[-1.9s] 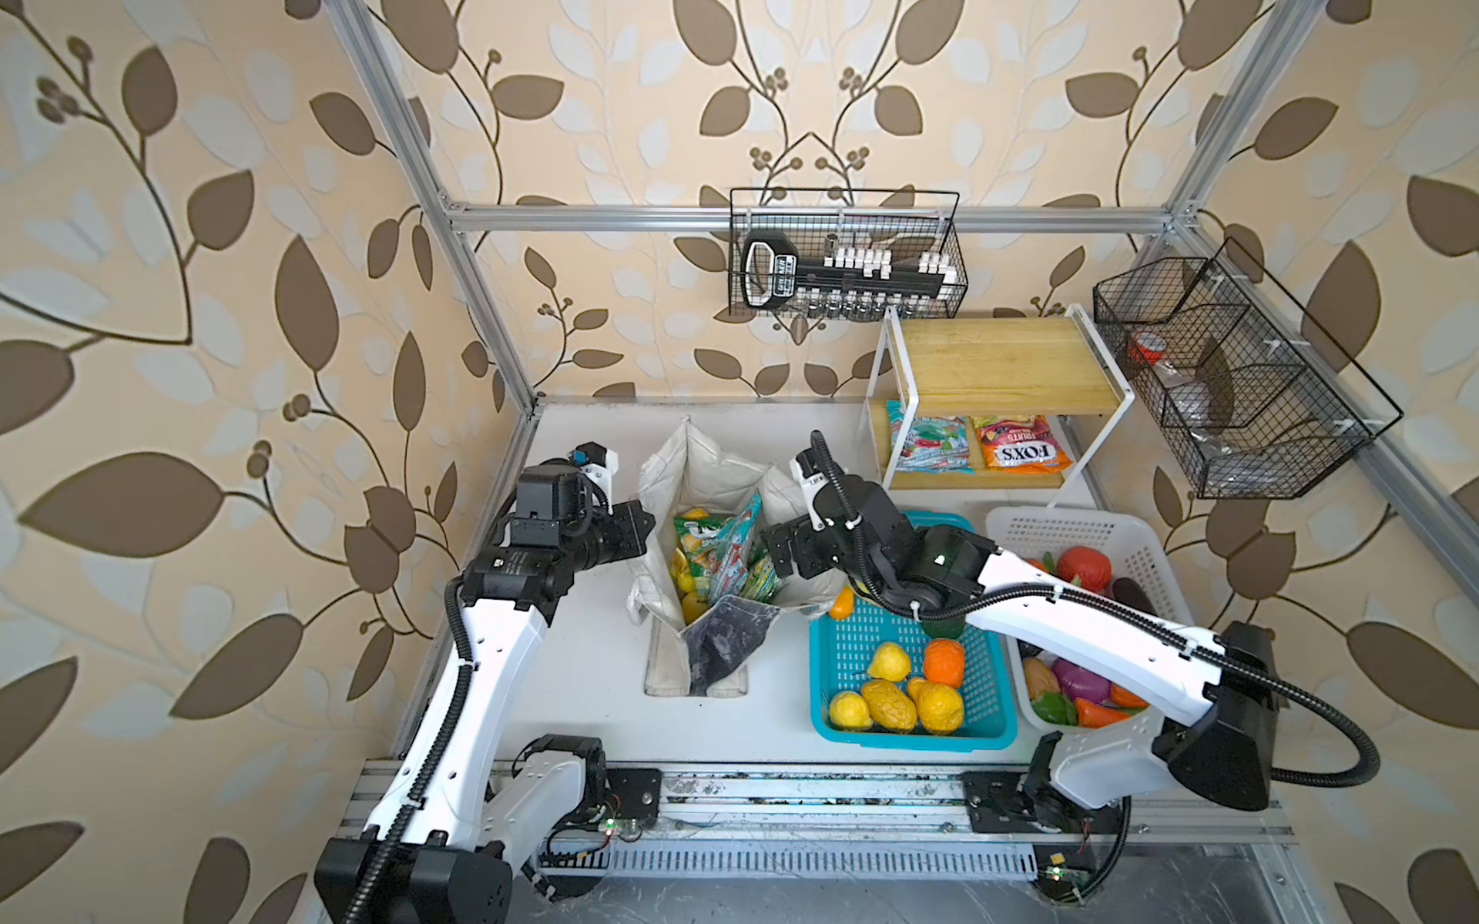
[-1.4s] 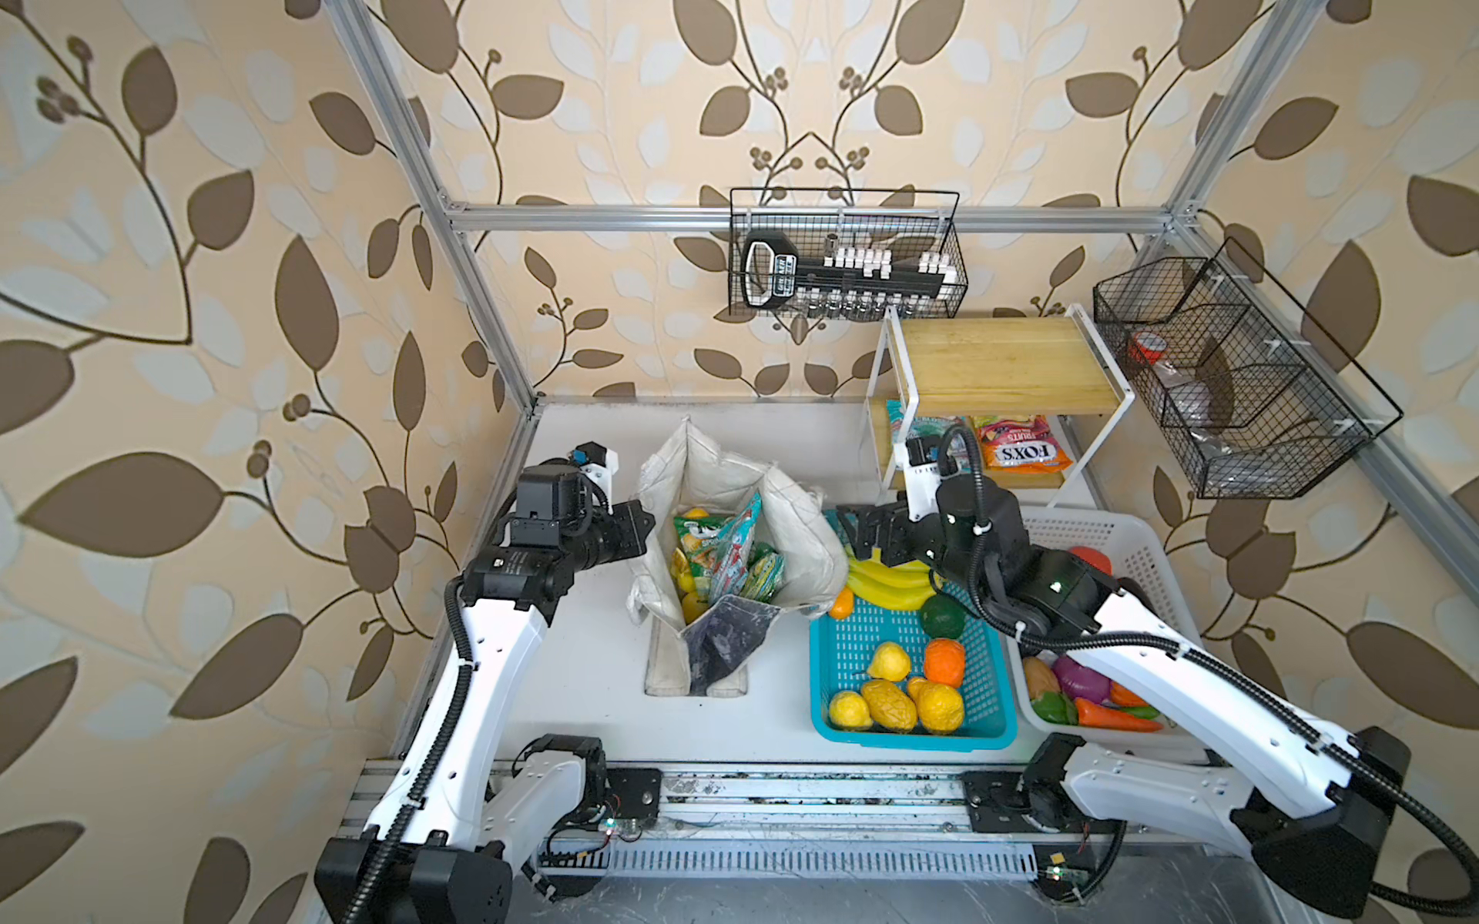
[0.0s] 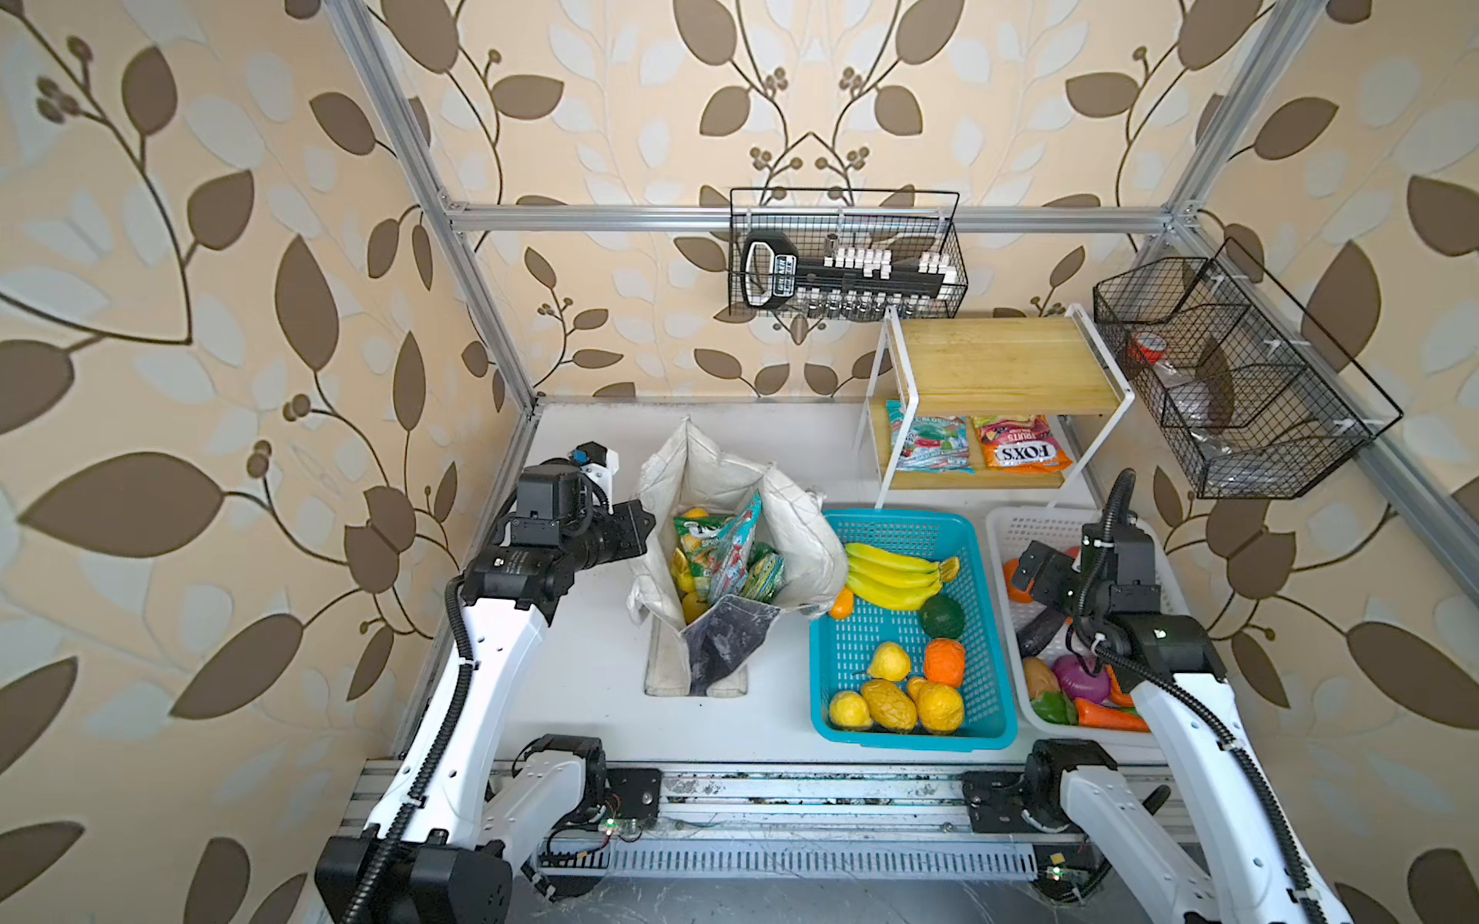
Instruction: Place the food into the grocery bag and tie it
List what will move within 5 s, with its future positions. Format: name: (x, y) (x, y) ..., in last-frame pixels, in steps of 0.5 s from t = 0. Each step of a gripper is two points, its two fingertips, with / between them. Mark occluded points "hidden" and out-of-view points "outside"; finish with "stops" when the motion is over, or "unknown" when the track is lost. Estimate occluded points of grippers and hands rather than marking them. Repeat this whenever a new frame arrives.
dark eggplant with green stem: (1054, 612) (1054, 612) (1054, 612) (1054, 612) (1054, 615) (1054, 616) (1056, 610) (1063, 601) (1077, 587) (1021, 541) (904, 524)
right gripper: (1035, 550)/(1017, 587) (1062, 565)/(1038, 592) (1069, 578)/(1043, 597) (1072, 590)/(1044, 600) (1068, 607)/(1042, 604) (1066, 614)/(1043, 602) (1070, 610)/(1047, 596) (1079, 601)/(1058, 587) (1093, 587)/(1072, 573) (1038, 543)/(1017, 517) (913, 527)/(894, 499)

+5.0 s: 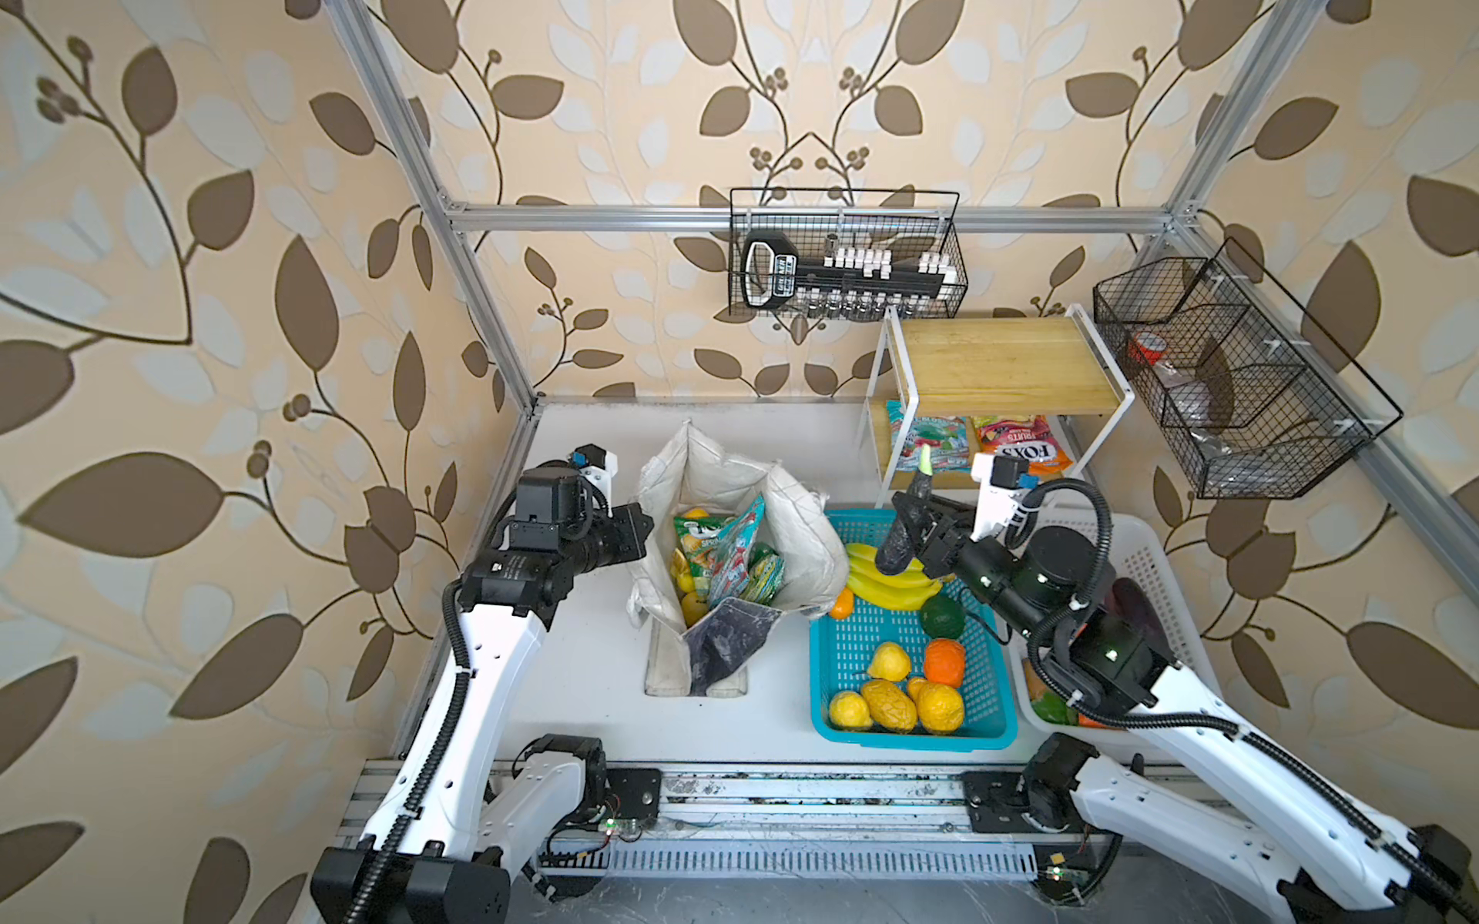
dark eggplant with green stem: (904, 524) (816, 515) (746, 534) (730, 545) (707, 568) (703, 586) stops
right gripper: (913, 527)/(894, 499) (820, 515)/(804, 490) (746, 538)/(730, 513) (728, 545)/(712, 520) (707, 568)/(691, 547) (705, 581)/(691, 554) (719, 547)/(718, 561) (789, 531)/(792, 571) (940, 546)/(934, 584) (1012, 551)/(997, 586) (1061, 552)/(1042, 582)

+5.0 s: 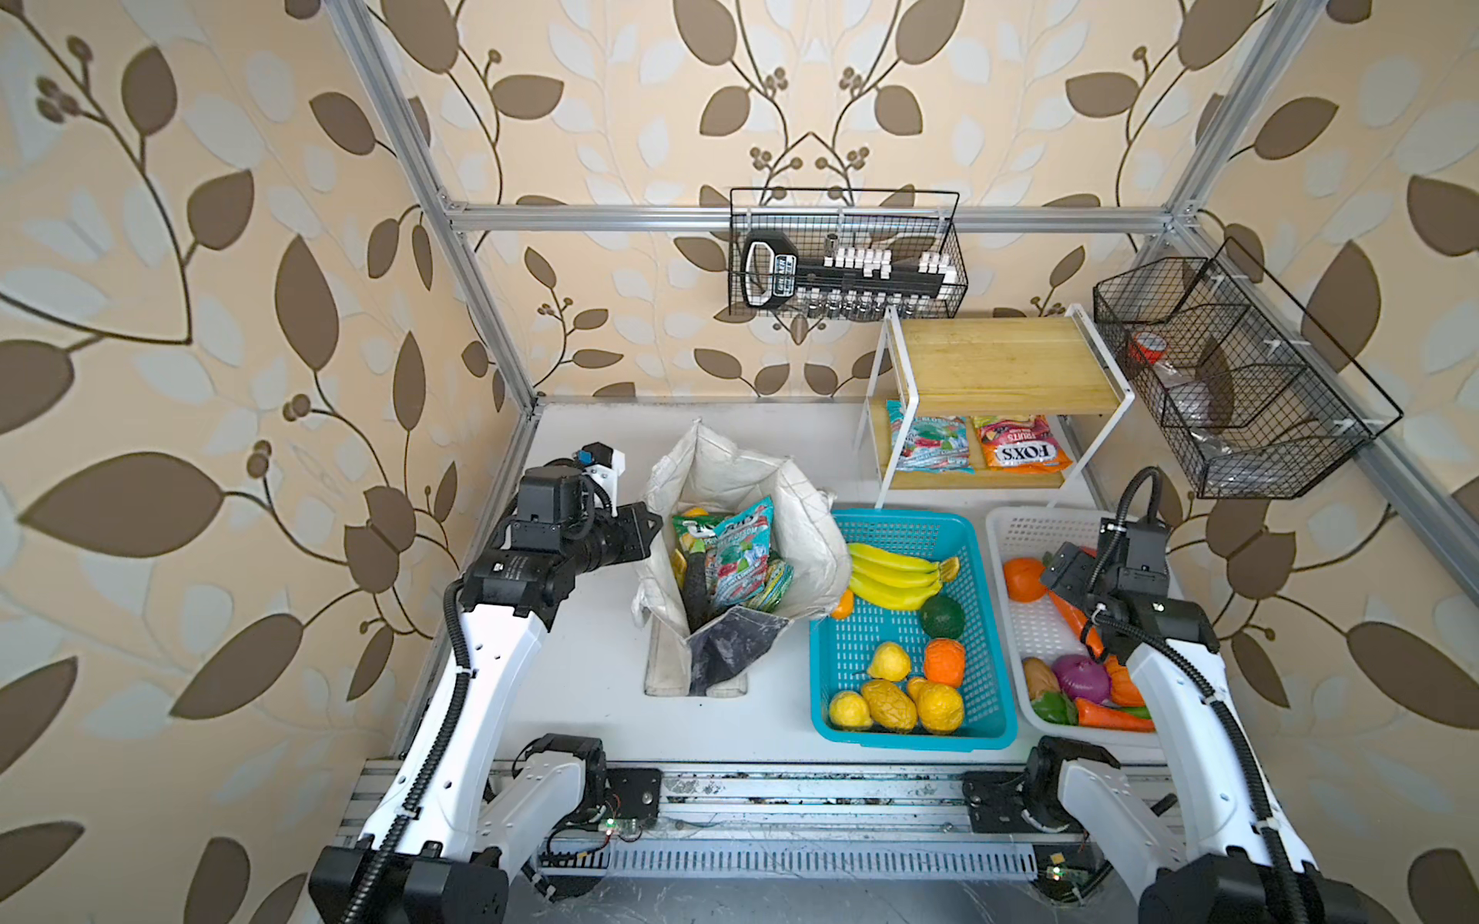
round orange fruit: (1026, 580) (1026, 580) (1026, 580) (1026, 580) (1026, 580) (1027, 582) (1034, 580) (1040, 568) (979, 547) (879, 528) (761, 534)
right gripper: (1061, 552)/(1042, 582) (1068, 557)/(1047, 587) (1063, 545)/(1040, 575) (1042, 553)/(1016, 580) (1033, 551)/(1005, 576) (1034, 557)/(1004, 580) (1044, 560)/(1013, 581) (1051, 554)/(1018, 566) (973, 541)/(963, 566) (851, 528)/(872, 571) (736, 536)/(754, 576)

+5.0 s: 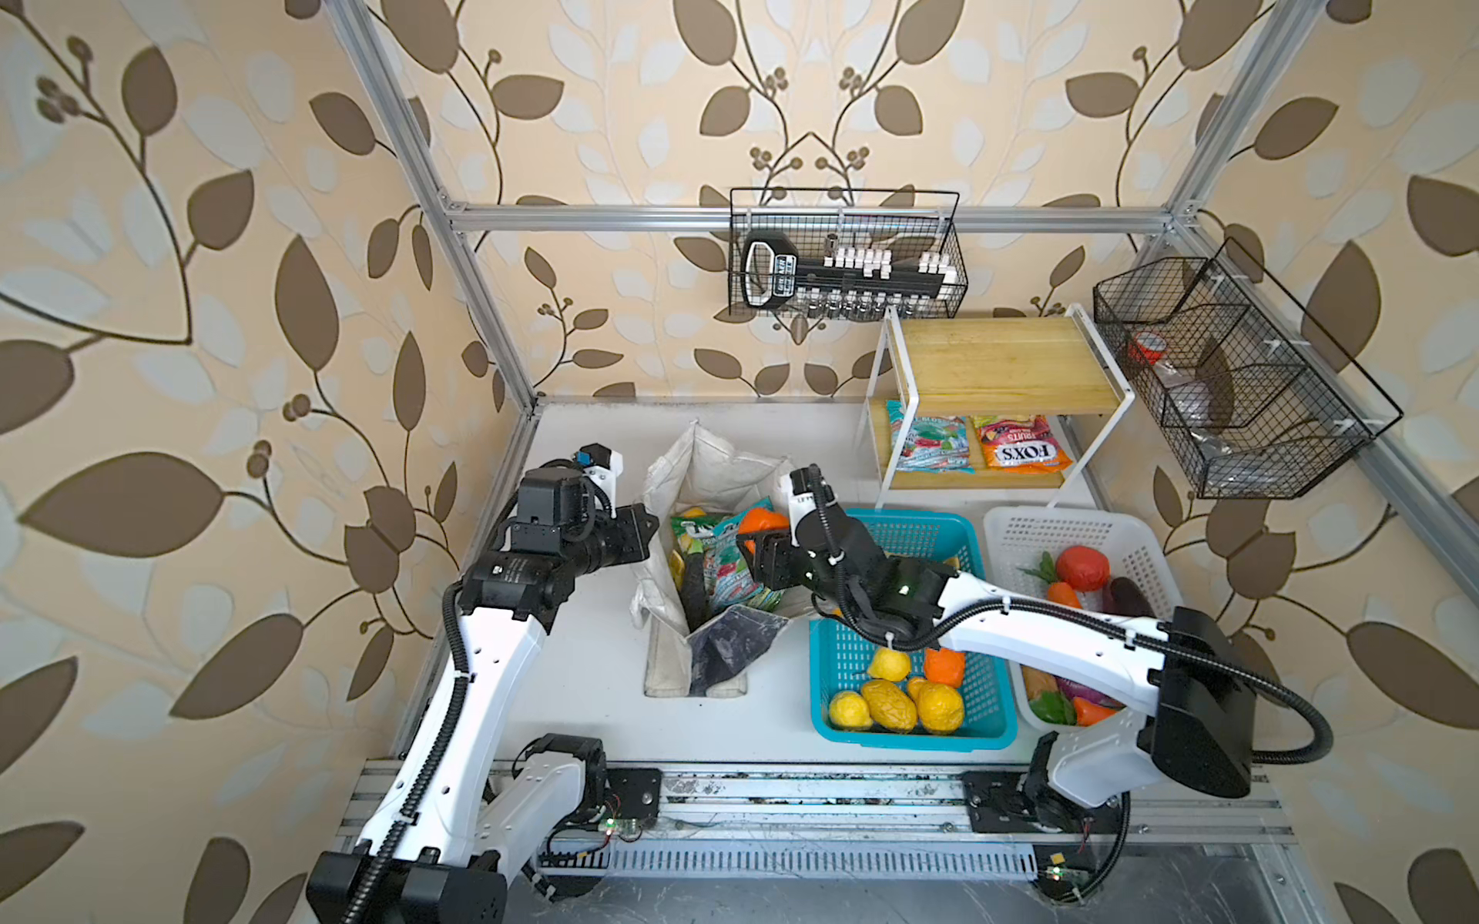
round orange fruit: (763, 534) (746, 543) (741, 544) (728, 539) (699, 538) (705, 521) stops
right gripper: (737, 536)/(756, 575) (722, 543)/(739, 580) (716, 544)/(731, 580) (715, 532)/(724, 578) (722, 519)/(730, 564) (749, 500)/(765, 548) (885, 501)/(897, 552) (987, 514)/(981, 554) (1017, 535)/(1001, 571) (1027, 547)/(1009, 579) (1034, 555)/(1014, 583)

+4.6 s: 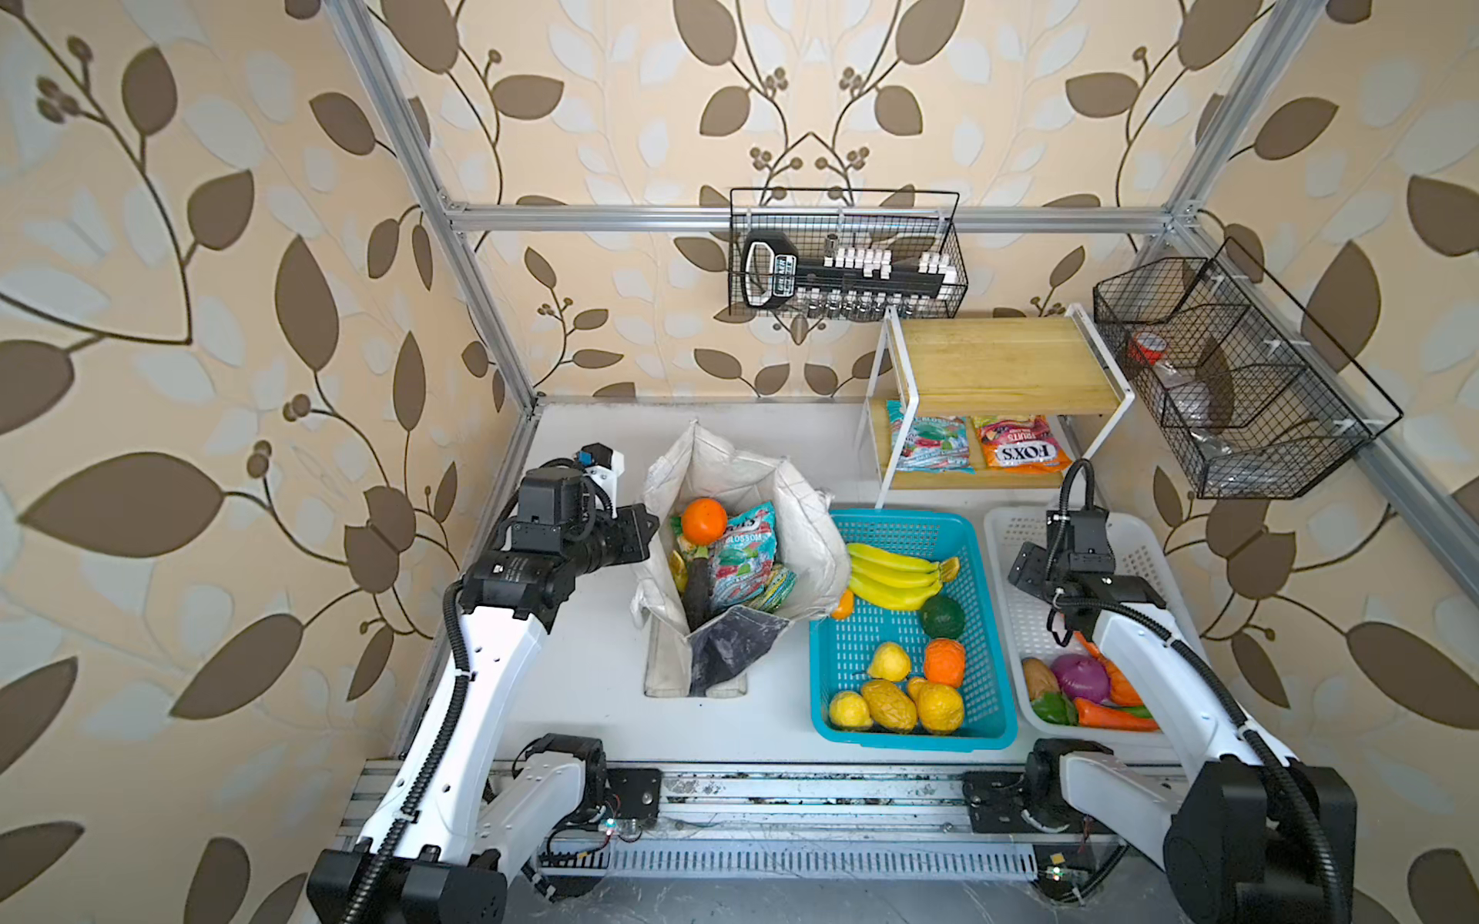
carrot with green leaves: (1072, 612) (1072, 612) (1072, 612) (1071, 613) (1070, 614) (1058, 612) (1051, 612) (1051, 591) (1041, 574) (994, 557) (902, 529)
right gripper: (1028, 550)/(1010, 580) (1036, 557)/(1016, 584) (1044, 565)/(1021, 588) (1048, 571)/(1024, 590) (1051, 574)/(1024, 591) (1049, 575)/(1026, 587) (1049, 573)/(1026, 582) (1051, 554)/(1031, 568) (1045, 537)/(1024, 542) (994, 515)/(975, 517) (899, 489)/(880, 492)

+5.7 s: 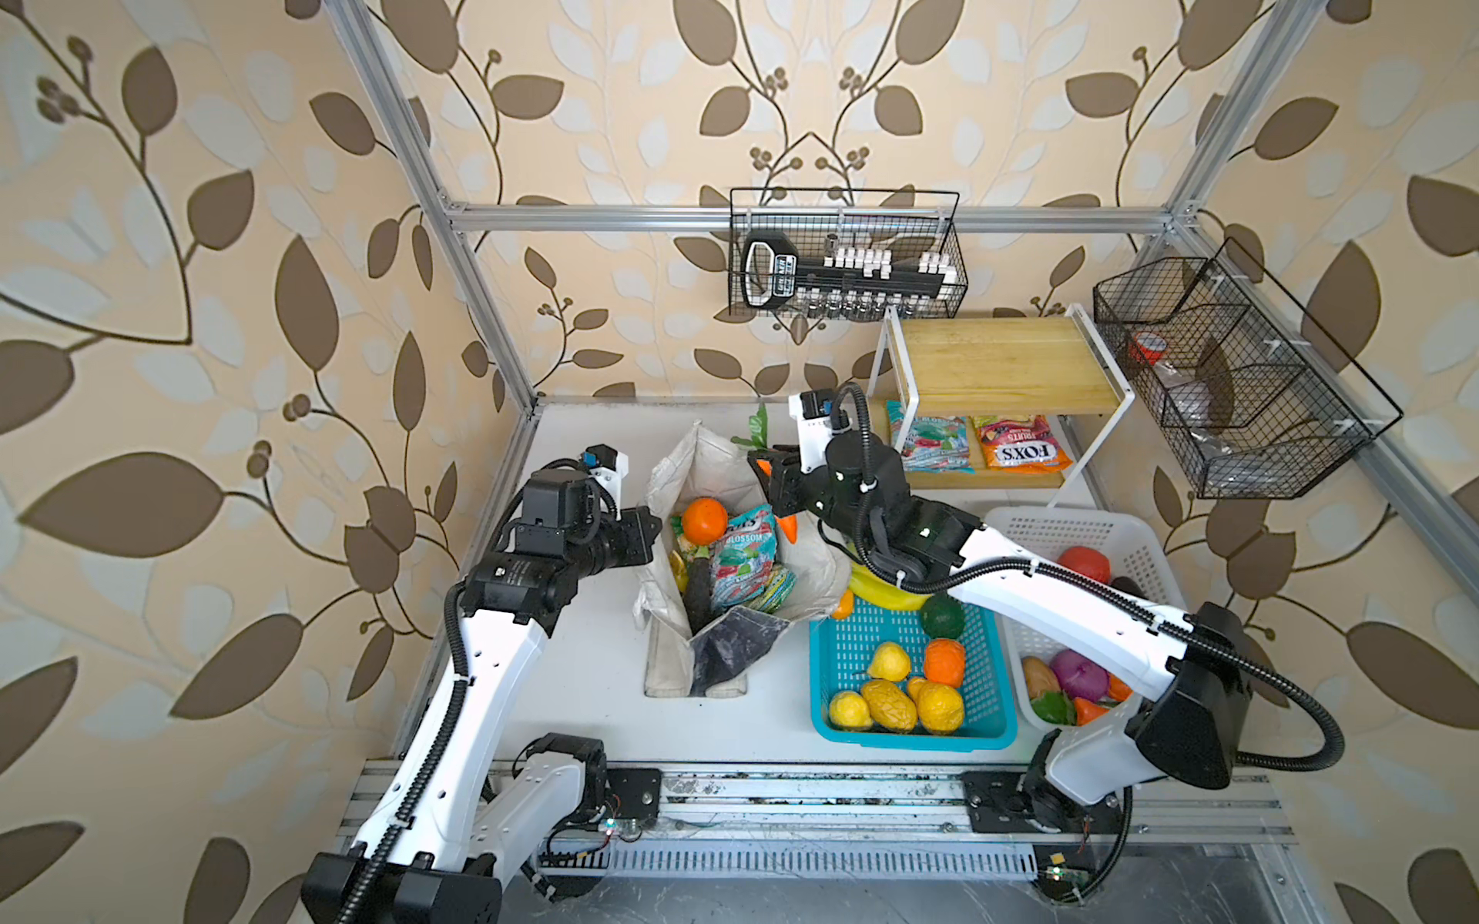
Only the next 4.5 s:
white cloth grocery bag: (730, 559) (730, 559) (730, 559) (730, 559) (730, 559) (728, 559) (719, 560) (704, 561) stops
carrot with green leaves: (774, 490) (745, 519) (739, 544) (742, 549) (741, 549) (737, 546) (732, 544) (723, 544) (704, 548) (699, 554)
left gripper: (663, 524)/(659, 531) (663, 524)/(659, 531) (663, 524)/(659, 531) (663, 524)/(659, 531) (663, 524)/(659, 531) (655, 527)/(652, 534) (630, 529)/(628, 536) (610, 529)/(607, 536) stops
right gripper: (767, 453)/(746, 457) (738, 485)/(718, 489) (731, 511)/(713, 517) (736, 517)/(714, 528) (733, 506)/(714, 530) (755, 485)/(760, 527) (813, 488)/(839, 530) (815, 517)/(836, 554) (762, 531)/(783, 560) (768, 525)/(790, 552)

